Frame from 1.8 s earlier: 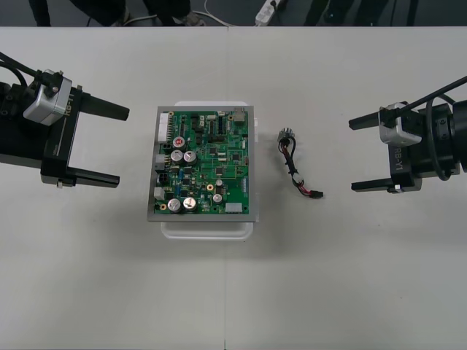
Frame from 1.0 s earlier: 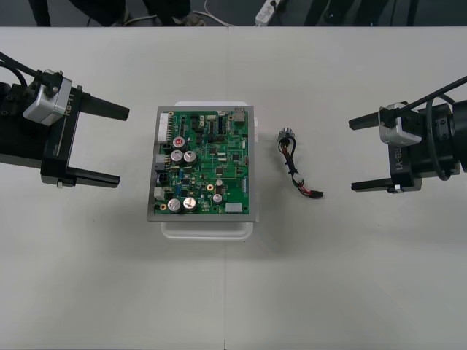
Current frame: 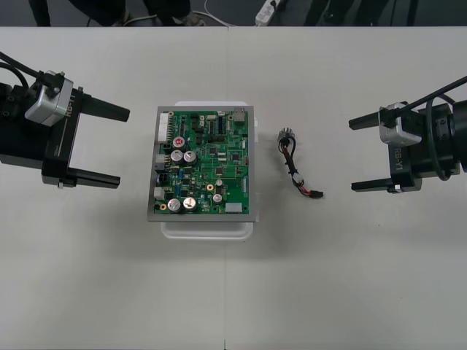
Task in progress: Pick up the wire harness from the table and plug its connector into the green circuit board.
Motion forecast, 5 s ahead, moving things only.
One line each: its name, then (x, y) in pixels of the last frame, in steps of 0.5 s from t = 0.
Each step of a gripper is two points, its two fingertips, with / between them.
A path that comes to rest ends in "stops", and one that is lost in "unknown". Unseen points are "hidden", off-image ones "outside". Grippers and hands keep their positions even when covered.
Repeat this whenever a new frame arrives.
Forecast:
robot's left gripper: (115, 182)/(126, 124) (116, 183)/(126, 125) (118, 173)/(128, 114) (120, 158)/(131, 97) (141, 162)/(158, 102) (154, 154)/(172, 97) (175, 132)/(189, 75) (197, 130)/(207, 76) (202, 130)/(211, 76) stops
robot's right gripper: (352, 180)/(349, 126) (352, 181)/(350, 127) (351, 181)/(348, 126) (336, 193)/(335, 141) (335, 200)/(332, 150) (334, 206)/(329, 158) (330, 209)/(326, 163) (321, 208)/(322, 164) (324, 209)/(327, 167) (324, 214)/(327, 172) (325, 217)/(328, 176)

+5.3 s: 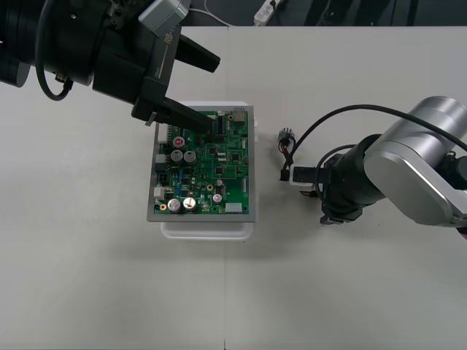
wire harness with connectors: (296, 165) (296, 165) (296, 165) (296, 165) (296, 165) (296, 165) (296, 166) (296, 166) (301, 166) (309, 145) (314, 142)
robot's left gripper: (206, 129)/(214, 75) (206, 129)/(214, 75) (206, 129)/(214, 75) (206, 129)/(214, 75) (206, 129)/(214, 75) (206, 129)/(214, 75) (206, 129)/(214, 75) (206, 129)/(214, 75) (206, 129)/(214, 75) (206, 129)/(214, 75) (205, 143)/(214, 92)
robot's right gripper: (323, 215)/(325, 173) (322, 216)/(322, 175) (323, 212)/(324, 171) (323, 212)/(324, 171) (322, 212)/(323, 172) (320, 206)/(320, 176) (319, 193)/(319, 189) (318, 196)/(318, 192) (327, 196)/(327, 192) (338, 168)/(338, 164) (341, 158)/(341, 154)

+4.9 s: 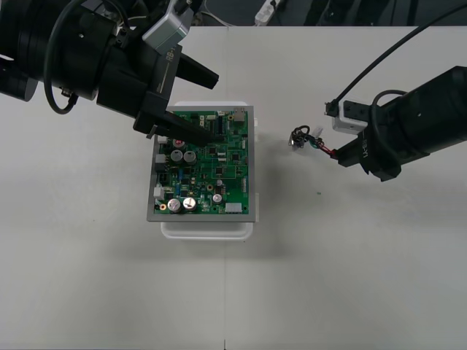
wire harness with connectors: (312, 141) (322, 147) (314, 154) (316, 157) (323, 159) (319, 166) (309, 176) (297, 186) (277, 188) (257, 191) (237, 186)
robot's left gripper: (204, 142)/(213, 92) (193, 140)/(207, 90) (146, 119)/(172, 73) (95, 99)/(131, 46) (35, 103)/(85, 48) (1, 95)/(63, 36) outside/(70, 48) (1, 136)/(78, 57) (12, 141)/(85, 61) stops
robot's right gripper: (340, 157)/(340, 153) (354, 166)/(354, 162) (349, 181)/(348, 177) (356, 184)/(353, 182) (368, 181)/(364, 181) (371, 180)/(366, 181) (370, 189)/(365, 190) (345, 202)/(340, 204) (332, 192)/(328, 195) (311, 212)/(307, 215) (279, 198)/(276, 202)

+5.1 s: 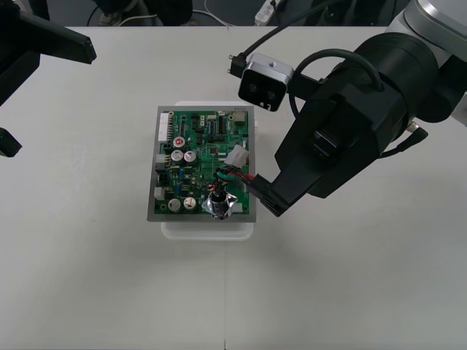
wire harness with connectors: (233, 184) (223, 203) (214, 227) (207, 217) (201, 210) (197, 208) stops
robot's left gripper: (11, 142)/(85, 61) (13, 144)/(84, 60) (12, 145)/(84, 60) (11, 145)/(84, 60) (10, 145)/(83, 60) (8, 146)/(83, 60) (8, 150)/(84, 62) (18, 188)/(102, 96) (22, 232)/(113, 128) (35, 260)/(128, 159) (56, 266)/(143, 170)
robot's right gripper: (276, 202)/(273, 205) (271, 220)/(268, 223) (265, 248)/(262, 251) (248, 230)/(246, 233) (245, 228)/(243, 231) (236, 226)/(234, 229) stops

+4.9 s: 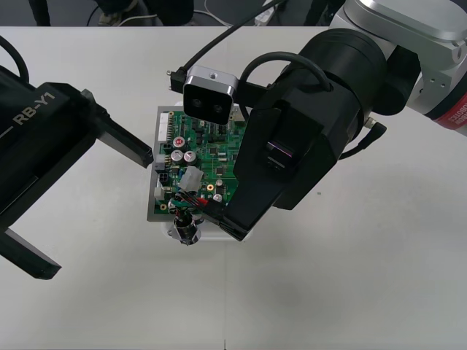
wire harness with connectors: (193, 207) (193, 207) (193, 207) (193, 207) (193, 207) (193, 207) (193, 207) (193, 207) (190, 217) stops
robot's left gripper: (50, 268)/(140, 171) (80, 244)/(159, 145) (113, 239)/(188, 144) (126, 244)/(202, 148) (138, 253)/(213, 161) (148, 262)/(221, 165) (153, 262)/(224, 165) (177, 233)/(208, 190) (194, 212)/(195, 211) stops
robot's right gripper: (236, 226)/(234, 229) (236, 226)/(234, 229) (236, 226)/(234, 229) (236, 226)/(234, 229) (236, 226)/(234, 229) (236, 226)/(234, 229) (236, 226)/(234, 230) (236, 227)/(234, 230) (236, 227)/(234, 230) (240, 221)/(232, 236) (248, 208)/(227, 243)

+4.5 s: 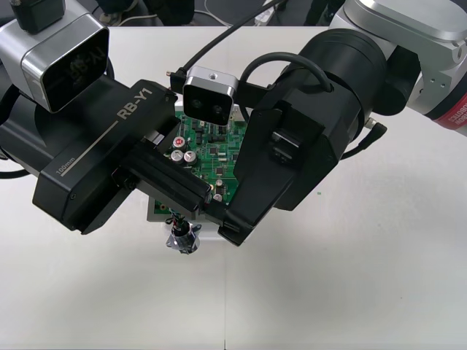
wire harness with connectors: (190, 217) (189, 218) (189, 220) (181, 217) (155, 205) (109, 182) (86, 151) (75, 141) (79, 159) (89, 184) (99, 187)
robot's left gripper: (195, 212)/(196, 211) (196, 213)/(197, 212) (195, 213)/(195, 212) (185, 210)/(186, 209) (138, 191)/(138, 190) (89, 146)/(90, 145) (68, 117)/(68, 116) (55, 105)/(55, 104) (70, 135)/(71, 135) (82, 169)/(82, 169) (94, 182)/(94, 181)
robot's right gripper: (240, 221)/(232, 236) (248, 208)/(227, 243) (247, 208)/(226, 243) (253, 202)/(227, 234) (277, 176)/(246, 212) (283, 151)/(251, 182) (285, 163)/(259, 164) (269, 183)/(253, 154) (252, 178)/(247, 133) (249, 167)/(252, 115) (238, 160)/(242, 98)

